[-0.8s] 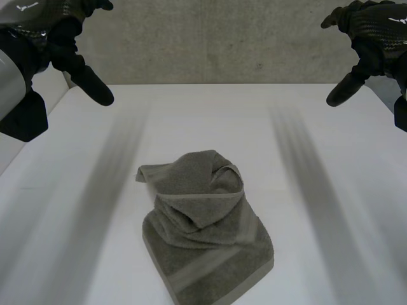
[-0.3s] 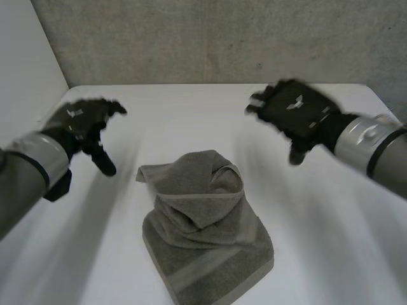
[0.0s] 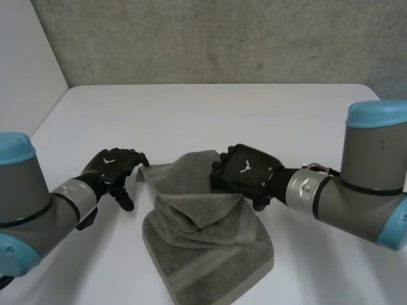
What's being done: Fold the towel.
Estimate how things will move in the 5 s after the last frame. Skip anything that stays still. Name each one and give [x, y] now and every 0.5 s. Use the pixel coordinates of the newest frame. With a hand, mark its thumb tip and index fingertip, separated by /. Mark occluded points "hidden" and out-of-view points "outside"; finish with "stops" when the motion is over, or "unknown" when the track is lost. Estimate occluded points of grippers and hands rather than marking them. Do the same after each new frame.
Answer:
grey towel: [206, 227] [214, 187] [231, 183] [248, 178] [234, 168] [201, 154] [179, 128] [167, 114] [144, 139] [123, 157] [120, 172]
left robot hand: [130, 208]/[147, 165] [135, 113]/[146, 95] [164, 148]/[177, 119] [193, 182]/[208, 142] [176, 166]/[190, 130] [128, 115]/[140, 95] [98, 61]/[106, 51] [96, 72]/[102, 60] [84, 137]/[91, 125] [57, 141]/[66, 128] [51, 160]/[60, 145]
right robot hand: [258, 208]/[215, 187] [239, 102]/[229, 88] [242, 128]/[228, 113] [244, 155]/[228, 139] [264, 156]/[246, 140] [295, 141]/[278, 125] [306, 86]/[292, 70] [291, 84]/[272, 60] [275, 178]/[239, 138] [238, 170]/[202, 124] [201, 168]/[176, 138]

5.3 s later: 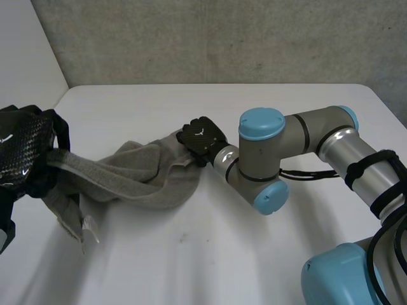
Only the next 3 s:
grey towel: [124, 177] [124, 180] [168, 156] [214, 149] [205, 135] [197, 103] [209, 162]
left robot hand: [54, 172]/[64, 155] [55, 177]/[64, 162] [47, 151]/[55, 137] [66, 125]/[72, 111] [91, 102]/[98, 89] [89, 107]/[95, 94] [102, 189]/[107, 175]
right robot hand: [200, 164]/[184, 146] [194, 158]/[181, 141] [278, 86]/[272, 67] [345, 64]/[337, 44] [323, 102]/[307, 87] [327, 123]/[313, 108] [338, 189]/[326, 175]

